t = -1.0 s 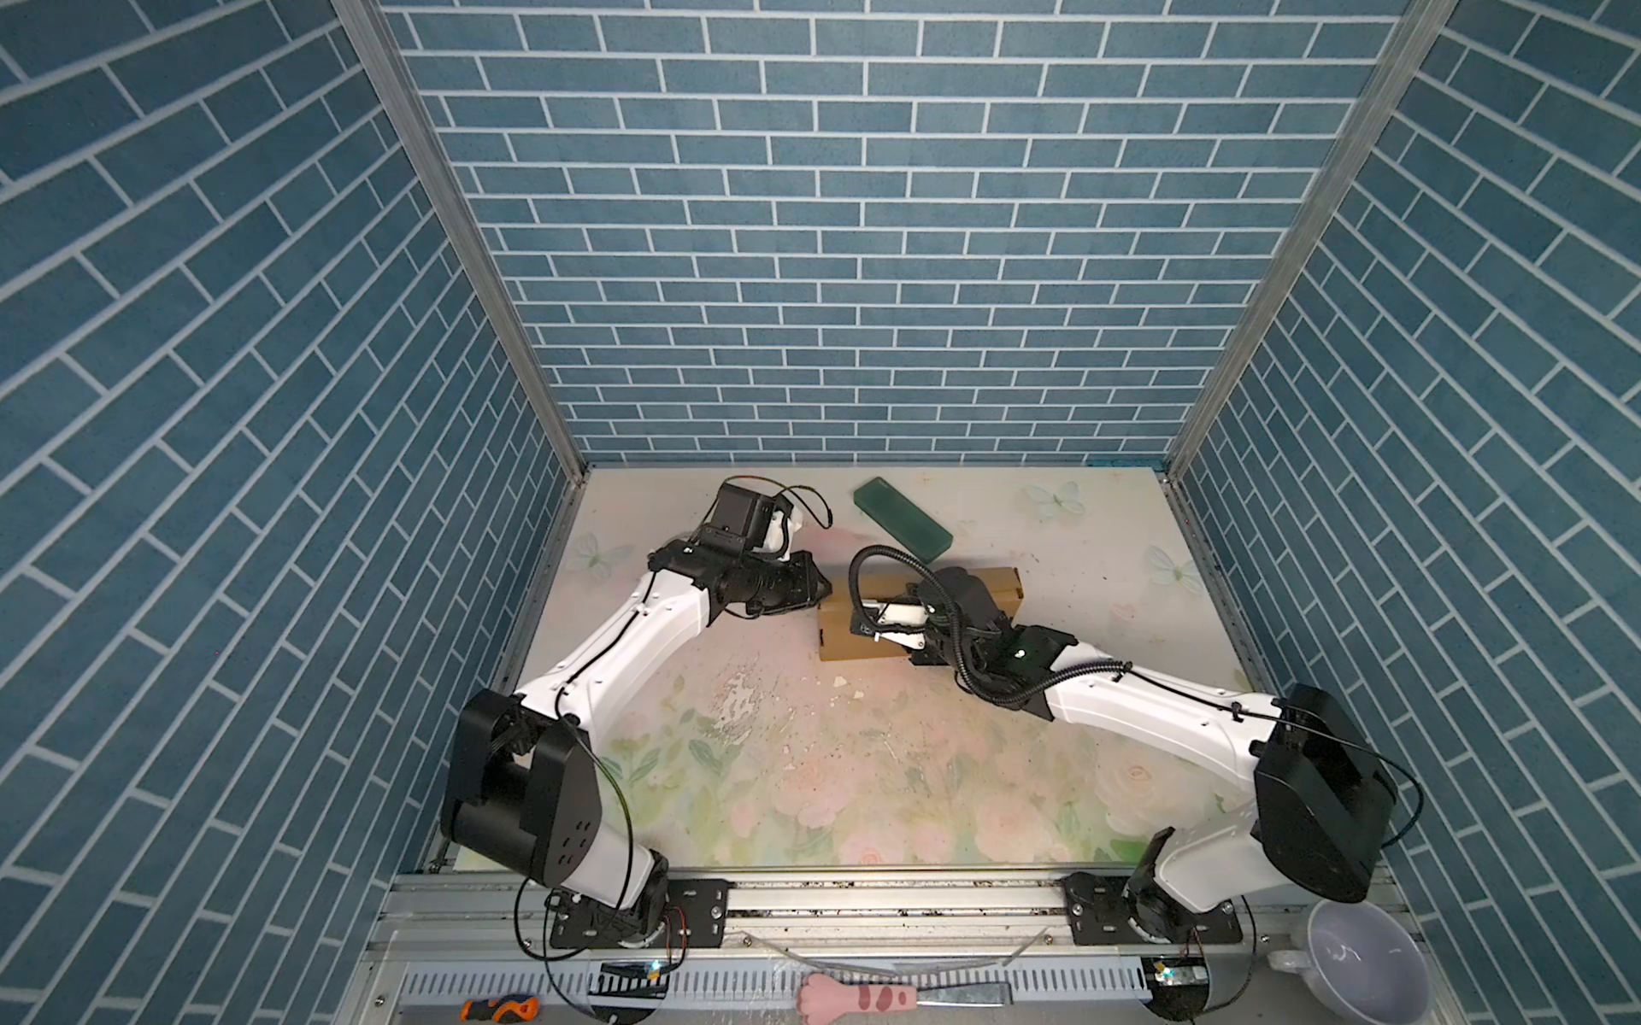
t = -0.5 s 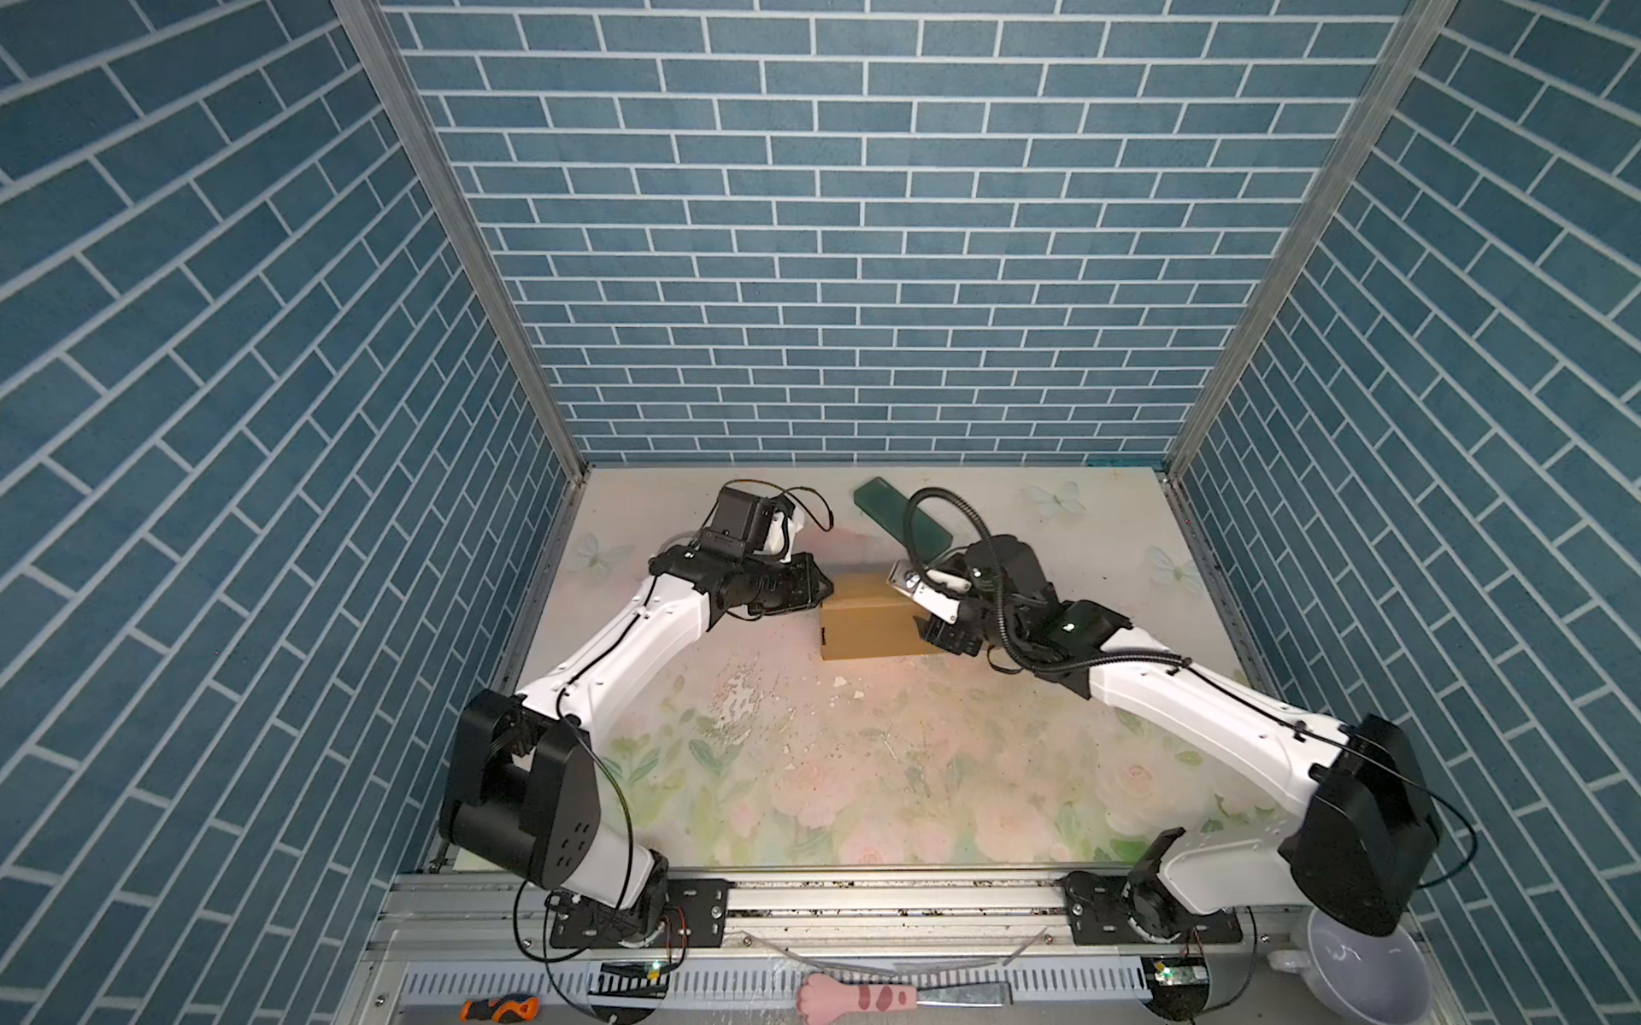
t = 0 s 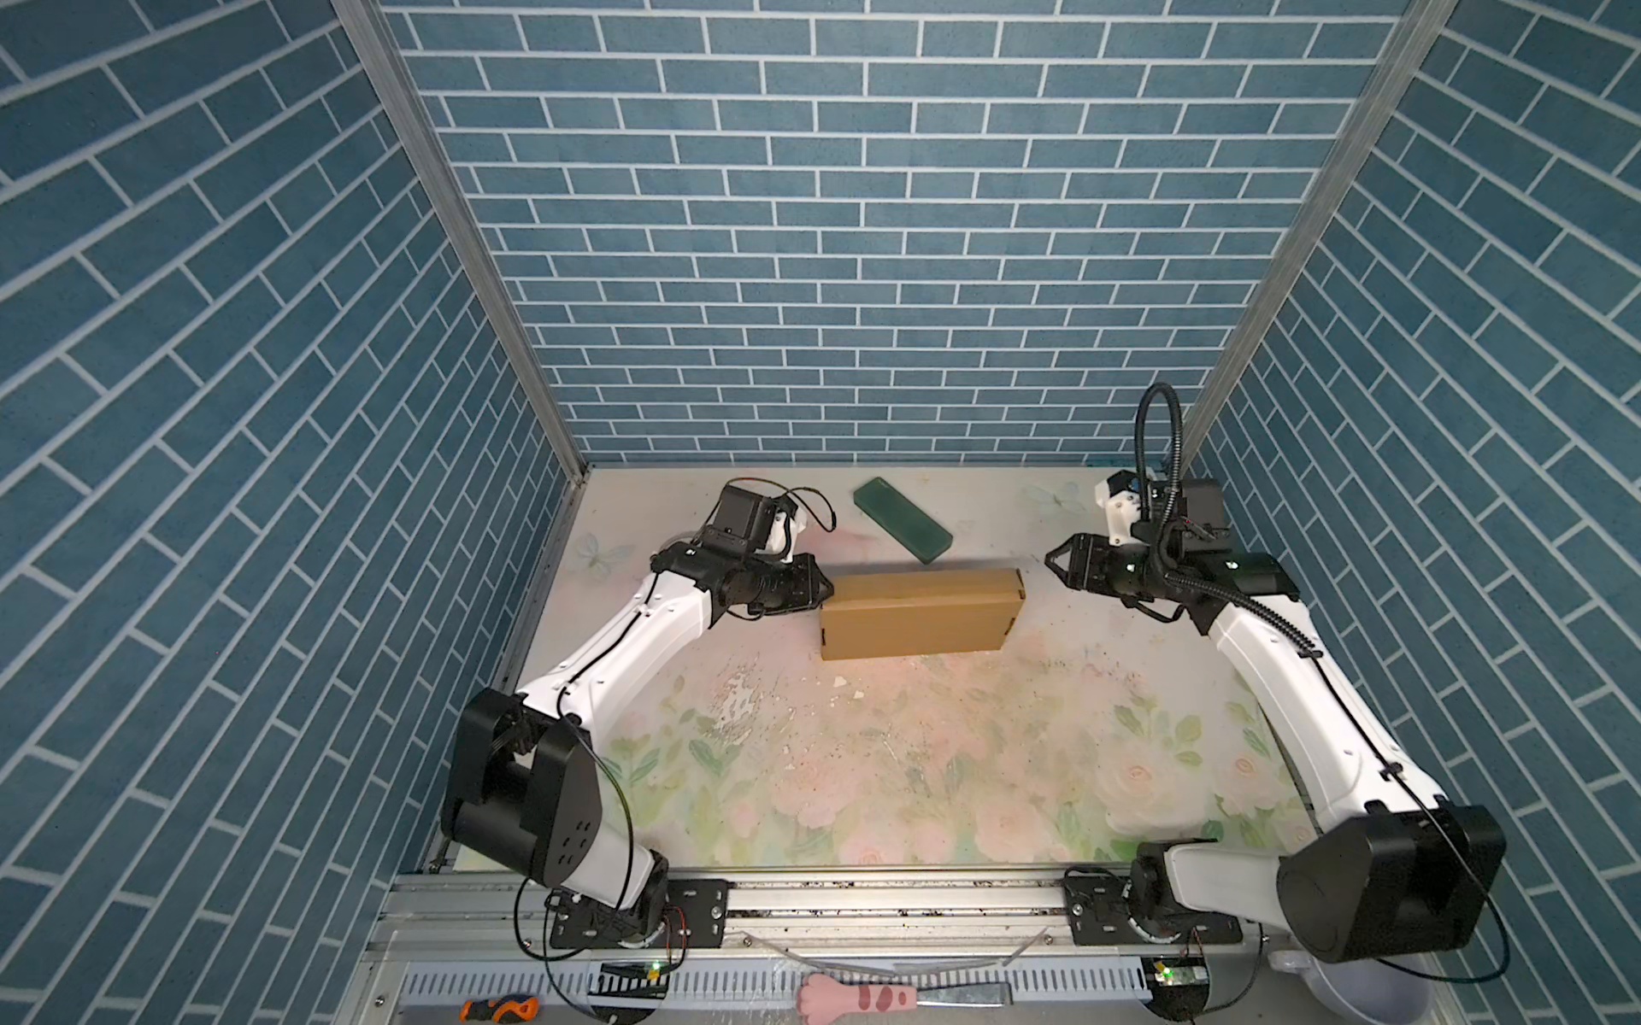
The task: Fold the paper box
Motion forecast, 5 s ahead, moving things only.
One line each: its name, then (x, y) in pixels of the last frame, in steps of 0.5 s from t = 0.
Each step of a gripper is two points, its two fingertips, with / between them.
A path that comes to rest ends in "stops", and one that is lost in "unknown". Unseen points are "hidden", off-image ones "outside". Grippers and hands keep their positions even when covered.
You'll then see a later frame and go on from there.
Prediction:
brown cardboard box: (920, 612) (920, 612) (920, 612) (920, 611) (920, 610) (920, 610) (918, 608) (918, 605) (920, 609) (927, 632) (914, 657)
robot's left gripper: (819, 594)/(831, 591) (819, 593)/(831, 591) (819, 595)/(830, 593) (822, 591)/(833, 589) (822, 591)/(832, 589) (813, 596)/(830, 594) (816, 596)/(826, 595) (823, 590)/(826, 590) (822, 593)/(824, 593) (814, 639)/(827, 637) (791, 667)/(815, 665)
robot's right gripper: (1046, 560)/(1075, 567) (1015, 580)/(1035, 595) (1016, 608)/(1027, 616) (1013, 591)/(1036, 609) (1015, 588)/(1029, 599) (1014, 589)/(1026, 597) (1015, 587)/(1025, 595) (1015, 582)/(1021, 586) (1009, 583)/(1025, 595) (1033, 582)/(1059, 599) (1025, 631)/(1055, 649)

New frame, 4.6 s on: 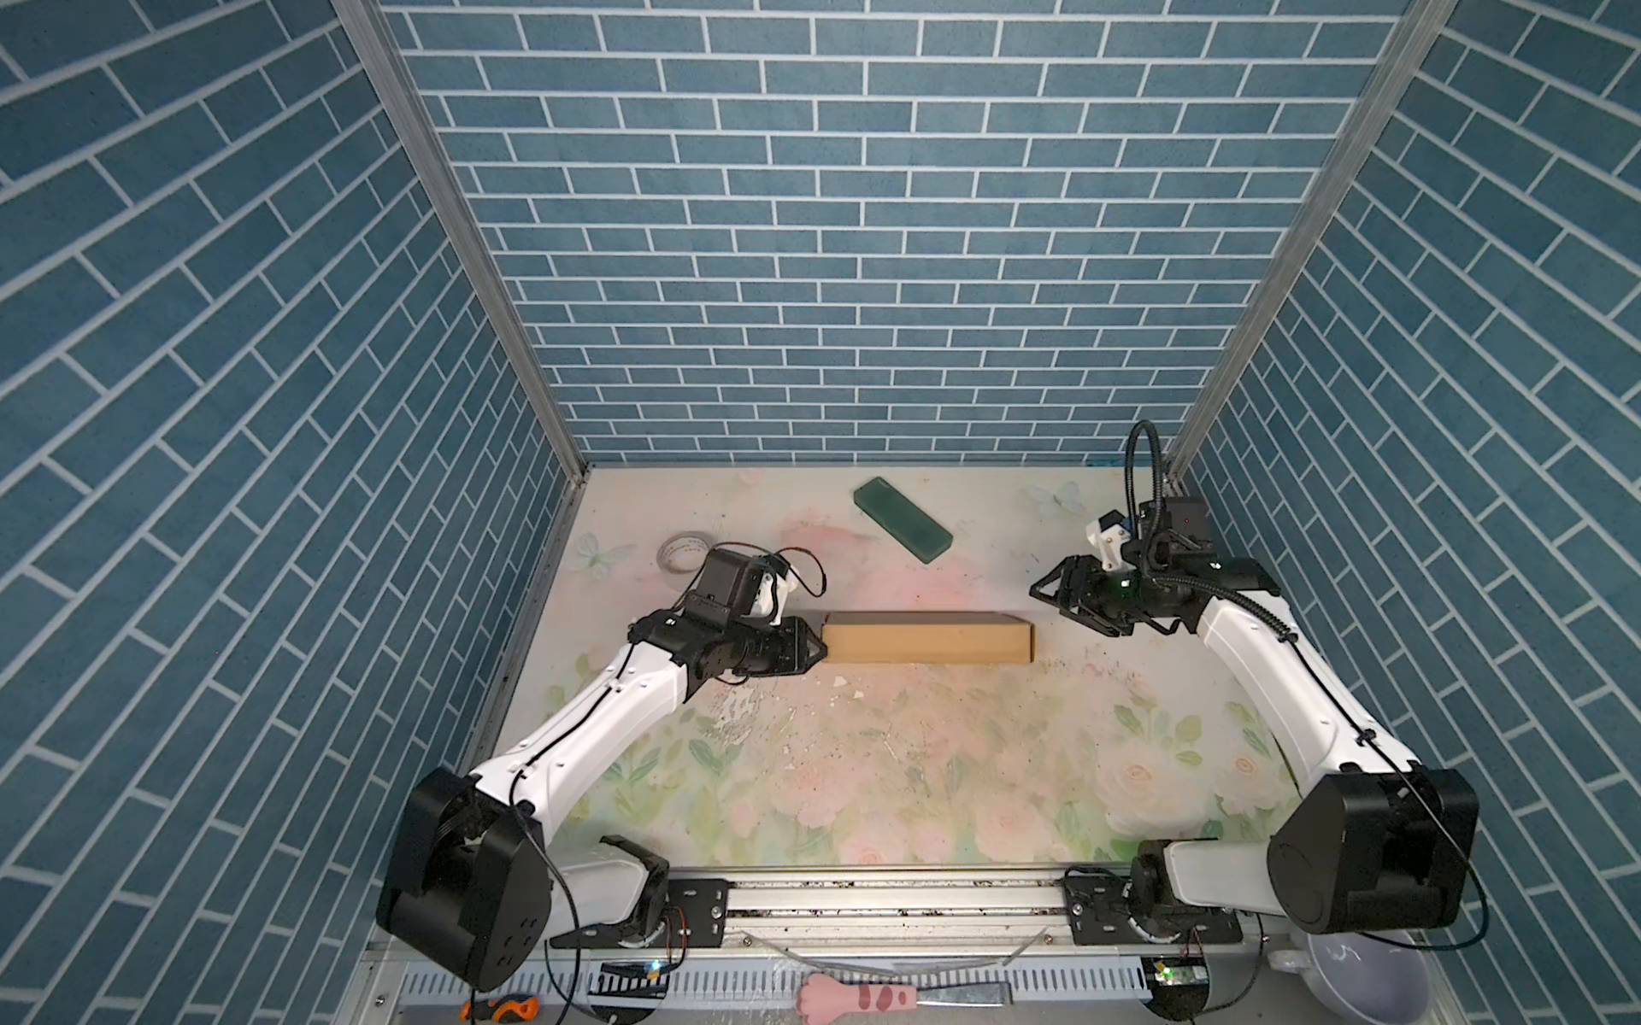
brown cardboard box: (928, 638) (910, 661) (895, 682) stops
robot's left gripper: (809, 654)/(825, 652) (788, 662)/(816, 661) (765, 631)/(804, 632) (675, 581)/(725, 581) (632, 609)/(683, 605) (622, 619)/(672, 613) (630, 616)/(678, 611) stops
robot's right gripper: (1033, 592)/(1061, 610) (1007, 651)/(1038, 668) (959, 632)/(986, 648) (1083, 565)/(1129, 575) (1154, 601)/(1204, 619) (1145, 604)/(1191, 622) (1135, 595)/(1184, 612) (1119, 601)/(1167, 615) stops

